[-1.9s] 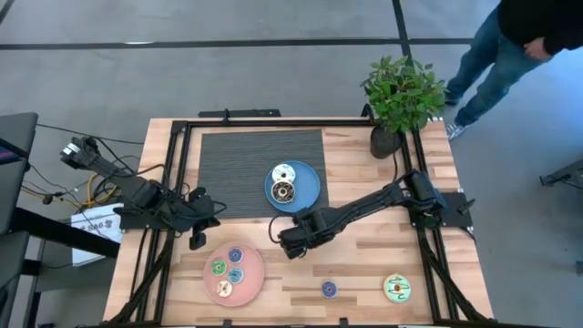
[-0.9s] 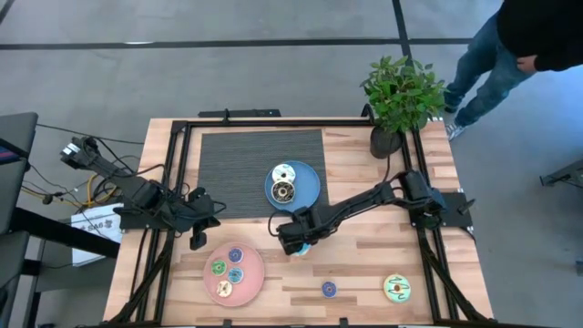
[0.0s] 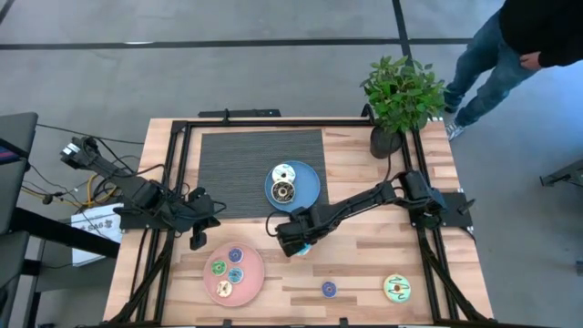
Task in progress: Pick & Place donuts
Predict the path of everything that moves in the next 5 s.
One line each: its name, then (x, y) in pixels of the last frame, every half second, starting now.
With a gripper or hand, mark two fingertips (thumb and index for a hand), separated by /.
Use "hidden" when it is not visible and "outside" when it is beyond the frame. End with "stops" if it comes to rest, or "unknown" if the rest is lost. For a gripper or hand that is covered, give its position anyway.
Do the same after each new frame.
large light blue frosted donut: (302, 245) (295, 215) (298, 185) (302, 177) (302, 179) (302, 179) hidden (302, 177) stops
human hand on the right: (520, 57)/(521, 65) (521, 56)/(523, 63) (519, 56)/(521, 63) (530, 58)/(530, 66) (560, 62)/(556, 72) outside outside outside (493, 18)/(484, 26) (513, 50)/(512, 58) (513, 45)/(512, 54)
robot's right gripper: (300, 243)/(309, 238) (291, 214)/(298, 207) (294, 173)/(301, 168) (302, 176)/(307, 172) (303, 178)/(313, 170) (306, 175)/(318, 165) (307, 182)/(320, 172) (307, 189)/(321, 180) (309, 203)/(323, 194) (325, 241)/(341, 235) (332, 255)/(348, 250)

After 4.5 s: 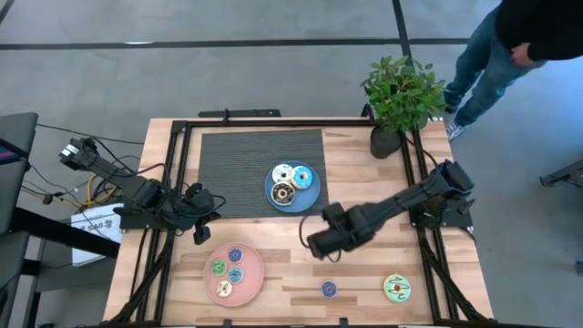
robot's right gripper: (325, 241)/(341, 235) (332, 255)/(348, 250) (329, 258)/(345, 252) (320, 258)/(335, 254) (319, 273)/(335, 269) (319, 287)/(335, 282) (322, 291)/(339, 287) (320, 294)/(336, 290) stops

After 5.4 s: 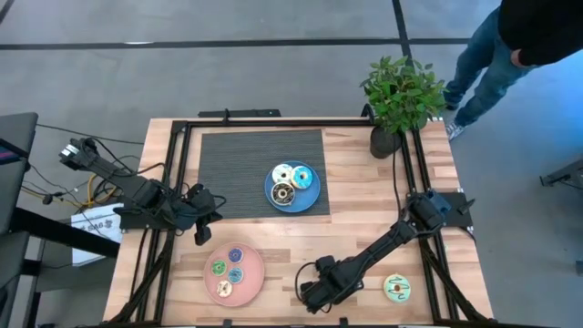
robot's right gripper: (323, 294)/(335, 291) (308, 277)/(318, 272) (263, 251)/(269, 244) (246, 268)/(251, 260) (249, 273)/(255, 263) (249, 270)/(258, 257) (264, 253)/(271, 238) (297, 270)/(302, 251) (328, 278)/(334, 259) (364, 279)/(370, 262) (380, 286)/(384, 268)

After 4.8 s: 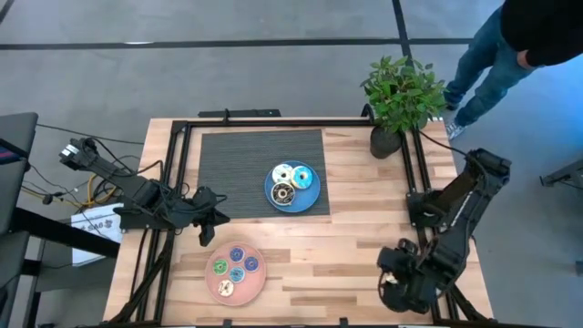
human hand on the right: (518, 56)/(521, 65) (517, 56)/(521, 66) (518, 55)/(522, 65) (522, 52)/(525, 61) (527, 40)/(530, 49) (527, 19)/(531, 27) (535, 15)/(538, 24) (550, 20)/(553, 28) (565, 24)/(567, 32) outside outside
robot's right gripper: (381, 285)/(386, 268) (386, 292)/(389, 274) (398, 289)/(402, 271) (406, 281)/(411, 267) (407, 283)/(414, 265) (399, 289)/(407, 269) (398, 286)/(405, 269) (398, 287)/(405, 270) stops

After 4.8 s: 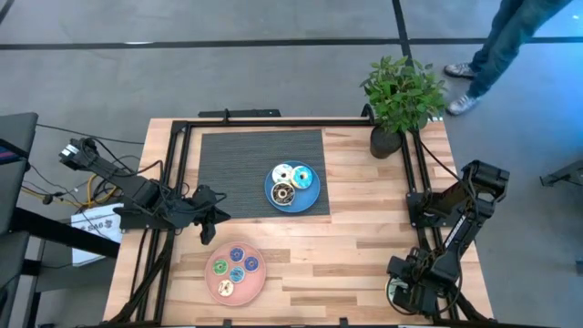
large mint green striped donut: (398, 288) (395, 287) (390, 283) (389, 285) (389, 286) (389, 286) (389, 286) (388, 286) stops
human hand on the right: outside outside outside (539, 1)/(545, 5) (525, 4)/(527, 12) (522, 8)/(525, 17) (523, 10)/(526, 19) (520, 1)/(526, 5) outside outside outside
robot's right gripper: (399, 290)/(404, 273) (395, 287)/(401, 272) (384, 284)/(391, 269) (378, 275)/(384, 261) (381, 270)/(390, 257) (388, 275)/(397, 259) (393, 288)/(398, 269) (389, 287)/(396, 269) (389, 285)/(394, 271) stops

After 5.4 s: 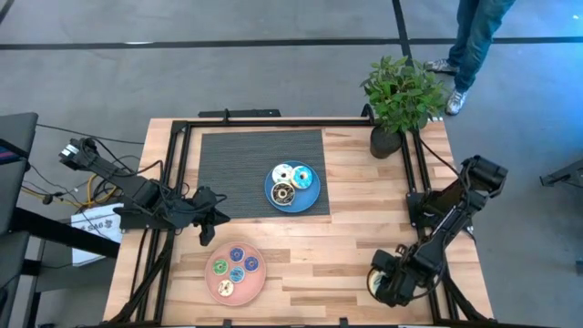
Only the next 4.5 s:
large mint green striped donut: (383, 283) (338, 247) (293, 211) (300, 198) (303, 192) stops
robot's left gripper: (231, 220)/(231, 220) (231, 218)/(231, 218) (231, 217)/(231, 217) (230, 217)/(230, 217) (230, 217)/(230, 217) (230, 217)/(230, 217) (231, 217)/(231, 217) (234, 213)/(234, 213) (235, 207)/(235, 207) (216, 188)/(216, 188)
robot's right gripper: (384, 283)/(387, 276) (351, 259)/(355, 254) (295, 210)/(298, 206) (298, 193)/(303, 188) (305, 189)/(310, 183) (303, 190)/(313, 180) (319, 188)/(329, 177) (334, 209)/(336, 205) (347, 229)/(348, 227) (335, 231)/(335, 231)

